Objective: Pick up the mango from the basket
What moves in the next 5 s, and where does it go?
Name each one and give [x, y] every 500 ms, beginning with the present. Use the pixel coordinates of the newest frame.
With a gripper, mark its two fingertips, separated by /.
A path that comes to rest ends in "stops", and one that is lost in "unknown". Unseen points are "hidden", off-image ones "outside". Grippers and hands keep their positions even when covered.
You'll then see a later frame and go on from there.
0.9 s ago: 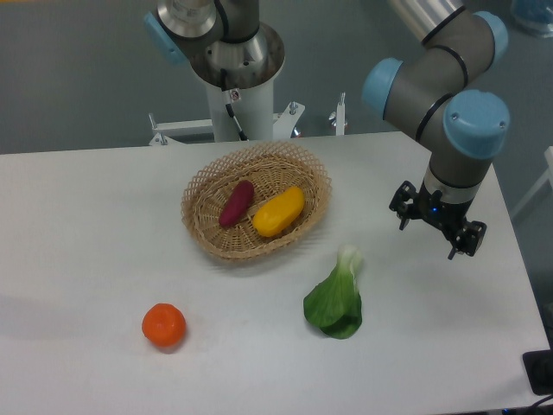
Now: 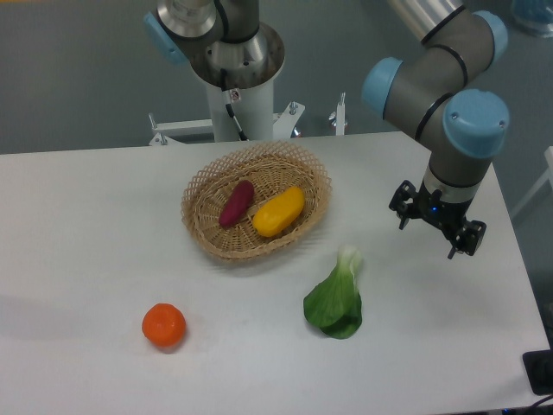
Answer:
gripper: [451, 254]/[406, 227] [454, 251]/[408, 224] [443, 246]/[399, 220] [385, 231]/[347, 203] [341, 223]/[307, 194] [317, 219]/[284, 190] [301, 217]/[268, 188] [295, 218]/[263, 189] [288, 222]/[257, 193] [279, 218]/[265, 206] [282, 214]/[273, 206]

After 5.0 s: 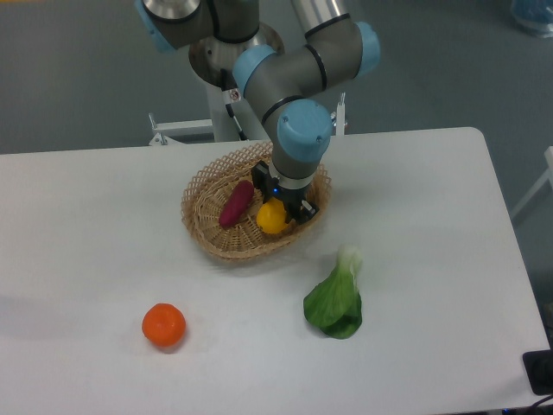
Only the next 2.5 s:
yellow mango: [279, 209] [306, 217] [343, 227] [381, 242] [399, 247] [407, 254]
gripper: [282, 214]/[273, 206] [312, 221]/[301, 213] [348, 230]/[335, 222] [395, 247]/[380, 240] [408, 249]/[392, 241] [417, 258]/[400, 250]

